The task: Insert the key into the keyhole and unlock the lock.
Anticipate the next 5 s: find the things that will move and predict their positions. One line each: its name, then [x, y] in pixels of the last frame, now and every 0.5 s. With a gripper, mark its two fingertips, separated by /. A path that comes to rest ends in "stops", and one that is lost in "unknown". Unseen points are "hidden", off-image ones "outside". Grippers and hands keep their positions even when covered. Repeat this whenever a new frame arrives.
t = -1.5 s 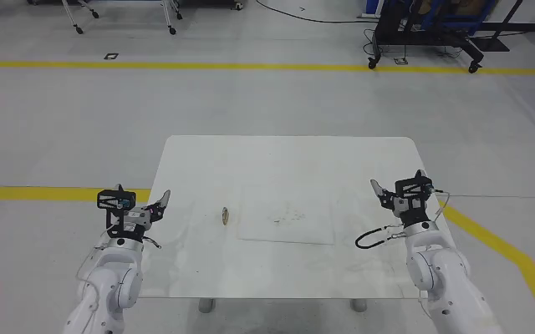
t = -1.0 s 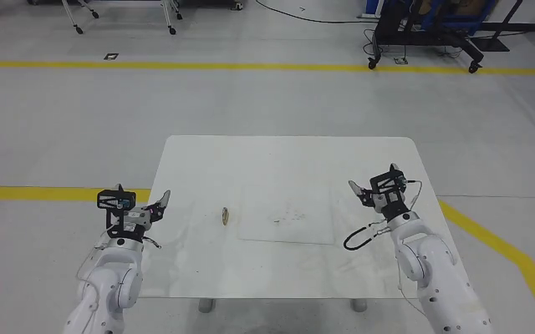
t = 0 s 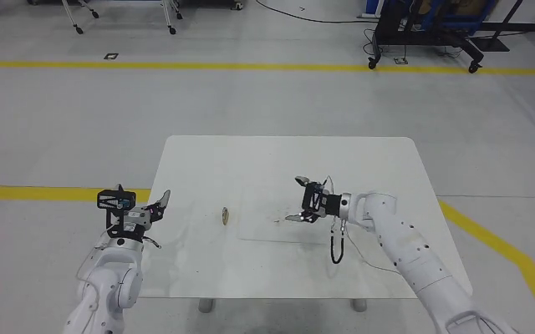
small silver key: [277, 221] [276, 221] [276, 220] [279, 214] [283, 209] [285, 210] [285, 210] [285, 210] [287, 207] [291, 200] [295, 192]
white sheet of paper: [286, 214] [286, 214] [286, 214] [290, 206] [296, 199] [298, 200] [298, 200] [298, 200] [299, 202] [299, 205] [300, 208]
robot's left gripper: [121, 187]/[174, 193] [121, 187]/[174, 193] [121, 187]/[175, 193] [121, 187]/[174, 193] [121, 187]/[174, 193] [121, 187]/[174, 193] [156, 171]/[206, 192] [215, 160]/[248, 198] [250, 167]/[267, 206] [249, 171]/[266, 209] [245, 166]/[264, 203]
robot's right gripper: [287, 222]/[297, 178] [280, 230]/[280, 198] [274, 225]/[273, 218] [276, 211]/[276, 211] [282, 211]/[282, 211] [284, 211]/[284, 210] [284, 211]/[284, 210] [284, 211]/[284, 210] [284, 211]/[284, 210] [284, 211]/[284, 210] [290, 194]/[290, 194]

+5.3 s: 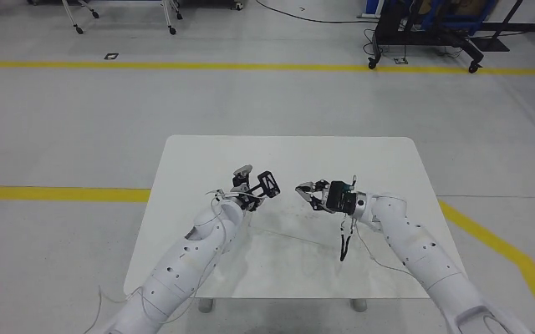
small silver key: [297, 190] [307, 176] [307, 170] [299, 174] [298, 175] [291, 175] [283, 177] [280, 177] stops
robot's left gripper: [245, 166]/[264, 203] [226, 145]/[249, 184] [237, 159]/[255, 196] [247, 151]/[251, 172] [248, 153]/[254, 176] [262, 172]/[274, 194] [267, 171]/[274, 185] [274, 175]/[277, 182] [278, 180]/[278, 181] [276, 177]/[276, 177] [274, 175]/[275, 175]
robot's right gripper: [295, 189]/[295, 189] [309, 170]/[309, 169] [313, 166]/[313, 166] [300, 170]/[300, 170] [300, 170]/[300, 170] [294, 170]/[294, 170] [284, 171]/[284, 171] [282, 171]/[282, 171] stops

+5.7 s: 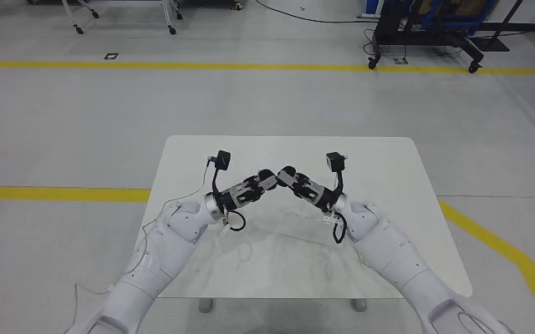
small silver key: [278, 176] [278, 176] [278, 174] [283, 184] [285, 192] [284, 193] [287, 191] [292, 188] [297, 185] stops
robot's left gripper: [277, 178]/[277, 179] [276, 177]/[276, 177] [274, 175]/[274, 175] [279, 184]/[279, 184] [282, 193]/[282, 193] [282, 193]/[282, 194] [281, 192]/[281, 193] [280, 188]/[281, 192] [261, 169]/[268, 189] [259, 166]/[266, 187] [213, 160]/[240, 195]
robot's right gripper: [278, 173]/[278, 173] [278, 174]/[278, 173] [285, 183]/[285, 168] [296, 202]/[299, 180] [287, 203]/[288, 190] [286, 197]/[286, 189] [285, 193]/[285, 193] [284, 196]/[284, 196] [300, 187]/[300, 187] stops

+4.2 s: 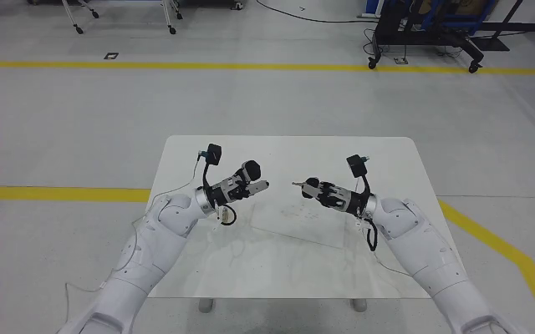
small silver key: [298, 184] [298, 184] [298, 184] [298, 184] [298, 184] [298, 184] [298, 184] [301, 173] [304, 163] [304, 158] [301, 163]
brass padlock: [225, 216] [225, 216] [225, 216] [225, 216] [226, 217] [230, 214] [241, 193] [248, 189] [256, 185] [262, 183] [265, 186]
robot's left gripper: [259, 166]/[266, 187] [248, 156]/[258, 179] [194, 177]/[228, 211] [207, 206]/[234, 233] [224, 209]/[234, 219] [228, 214]/[229, 214] [243, 186]/[243, 187] [247, 182]/[247, 182] [265, 174]/[265, 174] [262, 172]/[262, 172] [275, 185]/[275, 185]
robot's right gripper: [301, 187]/[301, 187] [301, 187]/[301, 187] [301, 187]/[301, 187] [301, 187]/[301, 187] [301, 187]/[301, 187] [301, 187]/[301, 187] [301, 187]/[301, 187] [301, 187]/[301, 187] [304, 162]/[304, 162] [307, 160]/[307, 160] [304, 163]/[304, 163]

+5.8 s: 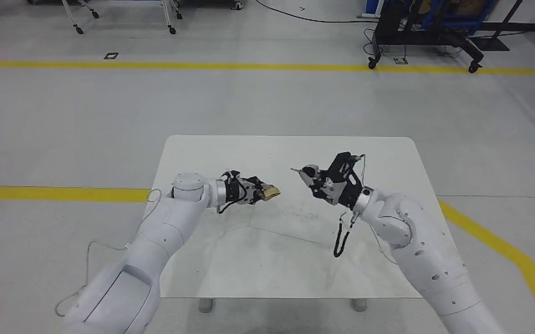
small silver key: [297, 170] [289, 183] [283, 190] [279, 196] [280, 195] [279, 194] [278, 193] [277, 190] [279, 184] [279, 174] [277, 179]
brass padlock: [269, 191] [270, 189] [271, 187] [271, 186] [272, 187] [273, 188] [273, 189] [273, 187] [272, 180] [272, 168] [271, 171]
robot's left gripper: [275, 188]/[275, 187] [274, 185]/[274, 184] [273, 183]/[273, 183] [274, 183]/[274, 182] [276, 184]/[276, 184] [276, 185]/[276, 184] [277, 186]/[277, 185] [277, 186]/[277, 185] [274, 177]/[274, 176] [274, 161]/[274, 161] [275, 164]/[275, 164]
robot's right gripper: [299, 173]/[299, 173] [292, 184]/[292, 184] [285, 189]/[285, 189] [282, 198]/[282, 198] [284, 194]/[284, 194] [284, 194]/[284, 194] [282, 194]/[282, 193] [281, 190]/[282, 189] [283, 208]/[289, 169] [275, 204]/[297, 167] [275, 189]/[283, 173]

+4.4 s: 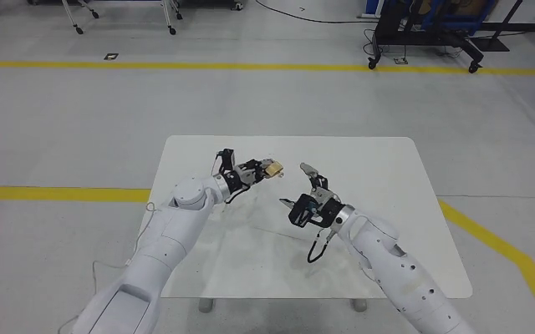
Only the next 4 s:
small silver key: [279, 173] [277, 179] [277, 180] [278, 180] [283, 176] [286, 175] [286, 177] [288, 186] [289, 210]
brass padlock: [273, 168] [271, 170] [272, 172] [273, 172] [277, 170] [278, 170] [278, 170] [280, 178] [283, 200]
robot's left gripper: [274, 162]/[274, 161] [275, 164]/[275, 163] [276, 165]/[276, 164] [277, 166]/[277, 166] [277, 164]/[277, 164] [276, 162]/[276, 162] [276, 162]/[276, 162] [276, 164]/[276, 164] [285, 193]/[285, 193]
robot's right gripper: [280, 202]/[305, 161] [275, 190]/[285, 172] [273, 190]/[277, 179] [277, 182]/[278, 181] [282, 177]/[283, 177] [286, 176]/[286, 176] [285, 179]/[288, 174] [286, 196]/[309, 158] [316, 192]/[352, 148]

